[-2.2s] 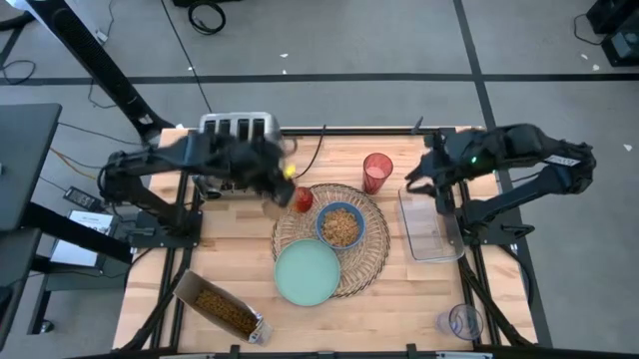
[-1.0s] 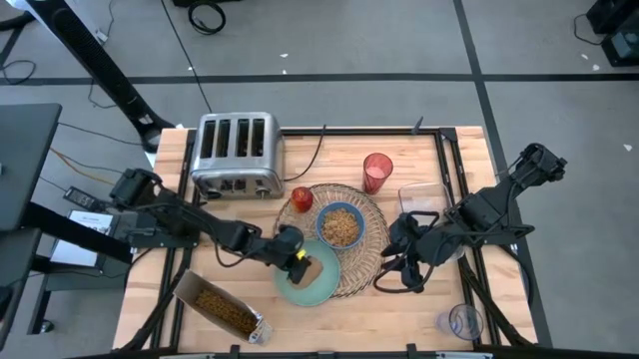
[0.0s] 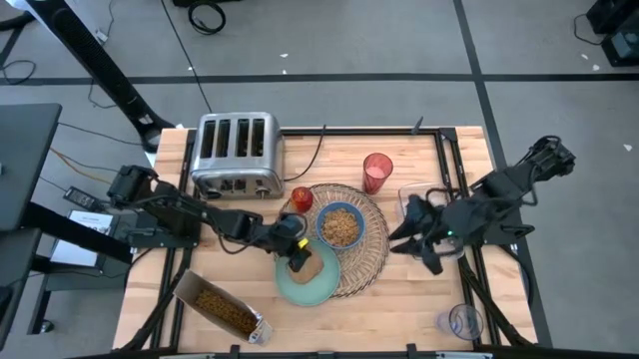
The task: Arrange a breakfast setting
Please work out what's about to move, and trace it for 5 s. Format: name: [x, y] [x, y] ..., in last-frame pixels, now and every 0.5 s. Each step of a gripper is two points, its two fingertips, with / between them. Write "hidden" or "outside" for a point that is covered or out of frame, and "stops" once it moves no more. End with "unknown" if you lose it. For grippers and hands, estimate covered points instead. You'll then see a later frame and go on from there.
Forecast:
robot's left gripper: [305, 249]/[311, 256] [304, 250]/[308, 258] [323, 234]/[321, 241] [310, 202]/[310, 202] [290, 172]/[290, 172] [292, 161]/[292, 164] [288, 163]/[288, 166] [287, 165]/[287, 168] [287, 165]/[287, 167] [288, 185]/[288, 188] [287, 198]/[287, 201]
robot's right gripper: [389, 253]/[388, 242] [387, 241]/[387, 229] [373, 233]/[372, 225] [382, 200]/[382, 199] [405, 185]/[405, 185] [394, 157]/[395, 154] [393, 185]/[392, 181] [398, 181]/[396, 179] [408, 239]/[408, 239] [449, 317]/[448, 317] [479, 347]/[479, 346]

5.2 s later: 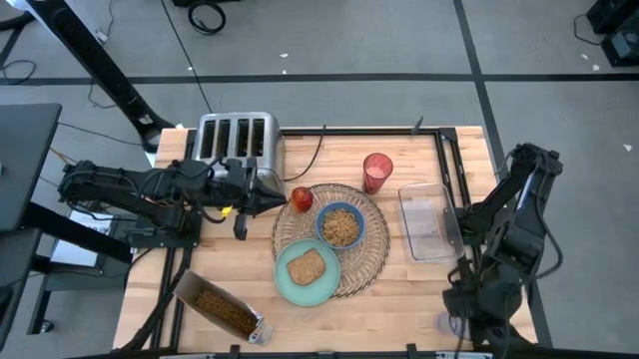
spoon with light blue handle: hidden hidden [466, 319] hidden hidden hidden hidden hidden hidden [462, 311] [417, 281]
clear bluish plastic cup: [460, 322] [460, 322] [460, 322] [460, 322] [460, 322] [460, 322] [465, 326] [470, 329] stops
robot's left gripper: [287, 199]/[287, 202] [287, 188]/[288, 191] [287, 182]/[287, 184] [287, 182]/[287, 184] [287, 182]/[287, 184] [287, 182]/[287, 184] [287, 184]/[287, 186] [287, 184]/[287, 186] [287, 184]/[287, 186] [287, 184]/[287, 186] [293, 204]/[292, 206]
robot's right gripper: [477, 347]/[476, 345] [482, 304]/[482, 303] [479, 305]/[474, 301] [470, 319]/[460, 309] [462, 317]/[453, 307] [459, 319]/[453, 312] [459, 318]/[458, 317] [458, 312]/[458, 312] [472, 317]/[472, 317] [471, 300]/[471, 299] [408, 248]/[408, 248]

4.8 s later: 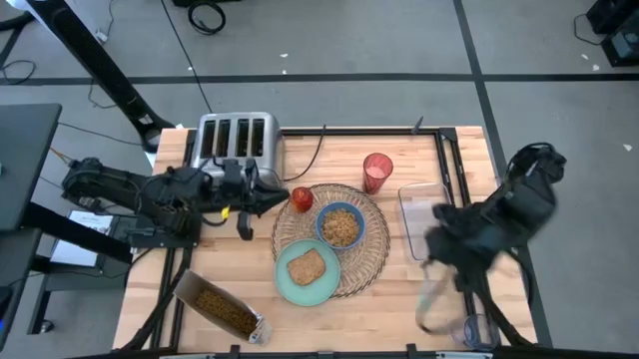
spoon with light blue handle: [432, 290] [395, 268] [381, 258] [376, 252] [372, 247] stops
robot's left gripper: [290, 193]/[290, 195] [289, 214]/[289, 217] [291, 210]/[290, 212] stops
robot's right gripper: [432, 261]/[432, 260] [394, 245]/[394, 245] [383, 231]/[383, 231] [378, 226]/[378, 226] [374, 218]/[374, 215] [373, 220]/[374, 217] [383, 231]/[383, 228] [373, 251]/[375, 249] [370, 246]/[373, 245] [365, 251]/[368, 250] [365, 254]/[370, 252]

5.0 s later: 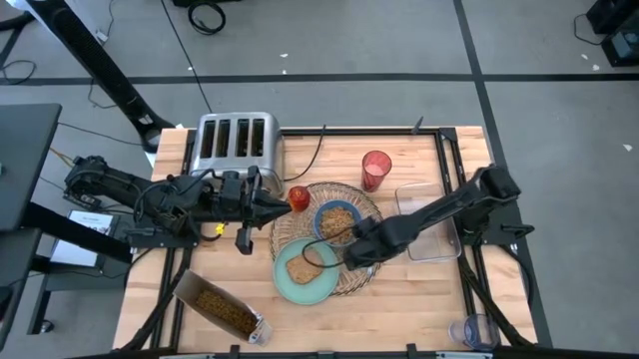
spoon with light blue handle: [371, 246] [371, 246] [371, 246] [371, 246] [371, 246] [369, 245] [367, 241] [365, 236] stops
robot's right gripper: [365, 254]/[370, 252] [365, 250]/[375, 247] [367, 249]/[376, 248] [368, 257]/[377, 256] [368, 259]/[376, 259] [368, 263]/[373, 263] [370, 260]/[373, 260] [368, 250]/[370, 250] [366, 249]/[371, 249] [369, 239]/[374, 239] [374, 235]/[374, 232]

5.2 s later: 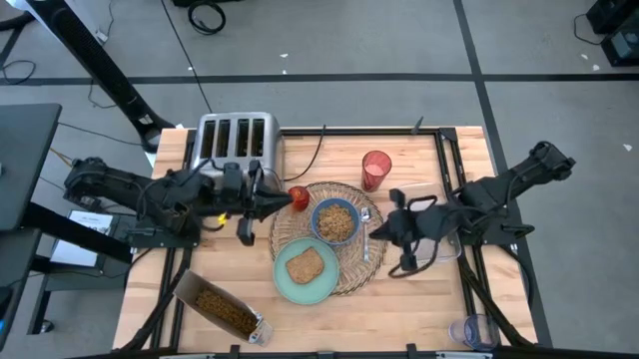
robot's left gripper: [294, 198]/[293, 200] [297, 191]/[297, 194] [291, 192]/[290, 195] [289, 189]/[289, 192] [259, 194]/[259, 197] [249, 205]/[249, 207] [246, 196]/[246, 198] [249, 202]/[249, 204] stops
robot's right gripper: [370, 235]/[369, 234] [373, 232]/[372, 230] [393, 222]/[393, 220] [385, 216]/[385, 214] [403, 207]/[402, 206] [401, 202]/[400, 200] [414, 200]/[414, 199] [399, 203]/[399, 202] stops

